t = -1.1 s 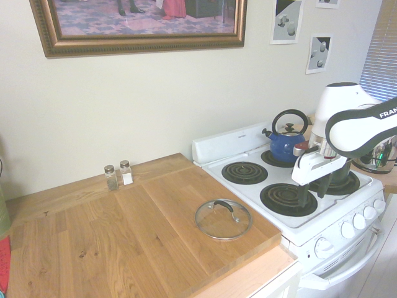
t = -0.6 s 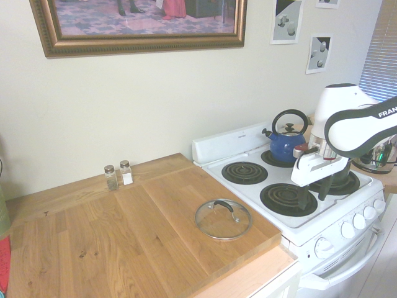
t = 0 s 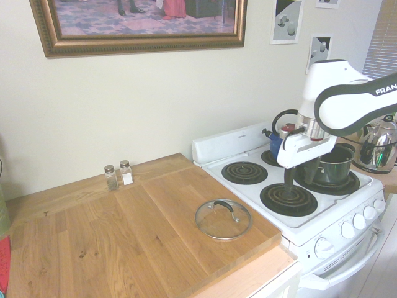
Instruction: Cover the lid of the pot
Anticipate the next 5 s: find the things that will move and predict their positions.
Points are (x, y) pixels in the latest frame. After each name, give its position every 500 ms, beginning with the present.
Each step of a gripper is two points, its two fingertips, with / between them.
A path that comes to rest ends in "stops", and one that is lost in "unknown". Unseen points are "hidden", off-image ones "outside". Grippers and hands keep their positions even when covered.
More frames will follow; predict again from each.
glass pot lid: (223, 219) (223, 219) (223, 219) (223, 219) (223, 219) (223, 219) (223, 219) (222, 217) (229, 201) (250, 171) (279, 141)
robot gripper: (288, 196)/(308, 184) (257, 194)/(278, 182) (234, 199)/(254, 185) (223, 210)/(240, 195) (219, 214)/(236, 199) (218, 216)/(231, 204) (219, 215)/(226, 208) (222, 211)/(226, 208) (229, 196)/(233, 192) (250, 164)/(255, 161) (279, 133)/(284, 131)

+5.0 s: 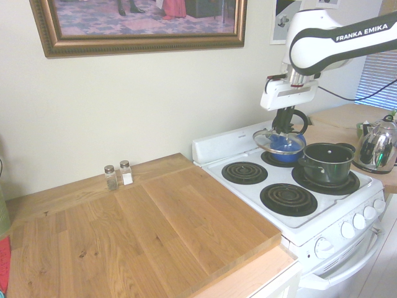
glass pot lid: (279, 141) (307, 131) (329, 134) (338, 147) (334, 148) (330, 149) (329, 150) stops
robot gripper: (279, 133)/(284, 131) (307, 123)/(312, 122) (329, 127)/(334, 125) (338, 139)/(343, 138) (333, 141)/(338, 140) (329, 142)/(334, 141) (328, 144)/(334, 143) (328, 145)/(333, 144) (328, 146)/(333, 145) (327, 144)/(334, 142) (325, 142)/(334, 140)

